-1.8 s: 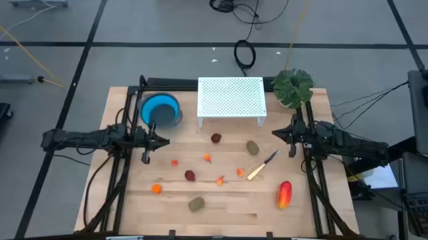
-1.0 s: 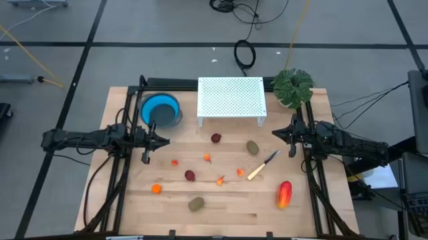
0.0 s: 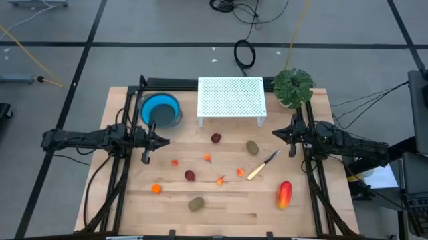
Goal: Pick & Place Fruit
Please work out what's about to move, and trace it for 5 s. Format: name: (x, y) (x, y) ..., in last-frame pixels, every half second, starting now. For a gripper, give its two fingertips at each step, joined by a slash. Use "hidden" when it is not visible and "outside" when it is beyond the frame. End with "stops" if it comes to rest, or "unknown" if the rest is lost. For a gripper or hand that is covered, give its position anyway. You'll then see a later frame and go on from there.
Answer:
robot's left gripper: (170, 142)/(170, 143) (170, 142)/(170, 143) (170, 142)/(170, 143) (170, 140)/(170, 142) (162, 120)/(162, 121) (182, 116)/(182, 116) (185, 120)/(186, 121) (173, 126)/(174, 126) (163, 129)/(164, 129) (150, 124)/(151, 123) (138, 122)/(149, 118)

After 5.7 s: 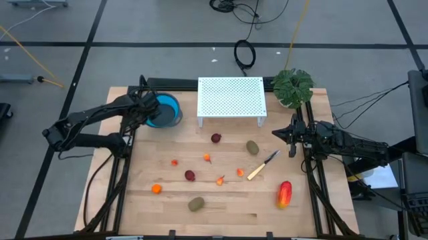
blue and grey colander: (160, 111) (162, 110) (164, 109) (165, 109) (162, 103) (164, 92) (175, 87) (189, 86) (198, 87) (208, 89) (214, 89)
robot's left gripper: (139, 125)/(149, 120) (148, 125)/(154, 121) (150, 121)/(150, 121) (150, 120)/(150, 120) (149, 112)/(149, 112) (158, 98)/(158, 98) (168, 94)/(168, 94) (183, 88)/(183, 88) (198, 85)/(198, 85) (198, 88)/(198, 88) (199, 90)/(199, 90)

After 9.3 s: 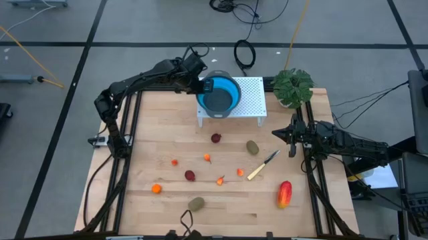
robot's left gripper: (201, 92)/(204, 92) (197, 88)/(204, 88) (186, 82)/(195, 83) (174, 91)/(182, 94) (180, 102)/(181, 103) (183, 113)/(183, 113) (181, 121)/(181, 122) (179, 131)/(179, 131) (174, 136)/(174, 136) (169, 134)/(169, 134) (168, 134)/(168, 134)
robot's right gripper: (272, 133)/(272, 133) (272, 133)/(272, 133) (272, 133)/(272, 133) (272, 133)/(272, 133) (272, 133)/(272, 133) (272, 133)/(272, 133) (272, 133)/(272, 133) (273, 133)/(273, 133) (269, 134)/(269, 134) (263, 147)/(263, 147) (266, 166)/(266, 166)

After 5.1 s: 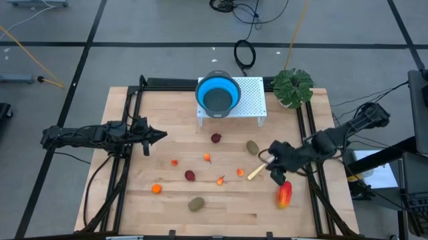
robot's right gripper: (267, 169)/(267, 169) (273, 189)/(273, 189) (284, 200)/(284, 200) (293, 201)/(293, 201) (294, 200)/(294, 199) (290, 201)/(298, 199) (286, 202)/(302, 198) stops

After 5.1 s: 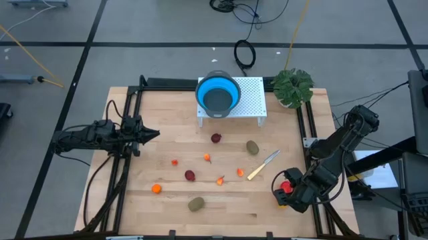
red and yellow mango: (285, 195) (285, 195) (284, 195) (283, 195) (279, 195) (276, 194) (260, 186) (241, 165) (233, 141) (230, 120) (227, 114)
robot's left gripper: (160, 133)/(160, 134) (160, 133)/(160, 134) (160, 133)/(160, 134) (160, 132)/(160, 133) (160, 132)/(160, 133) (160, 132)/(160, 133) (160, 132)/(160, 133) (160, 132)/(160, 133) (158, 125)/(158, 127) (169, 117)/(170, 126) (187, 111)/(190, 124)
robot's right gripper: (284, 202)/(300, 198) (280, 200)/(296, 197) (279, 202)/(294, 199) (277, 198)/(292, 195) (276, 199)/(291, 196) (279, 200)/(287, 197) (257, 196)/(263, 194) (236, 169)/(240, 165) (227, 145)/(232, 139) (225, 125)/(231, 117) (223, 120)/(228, 111)

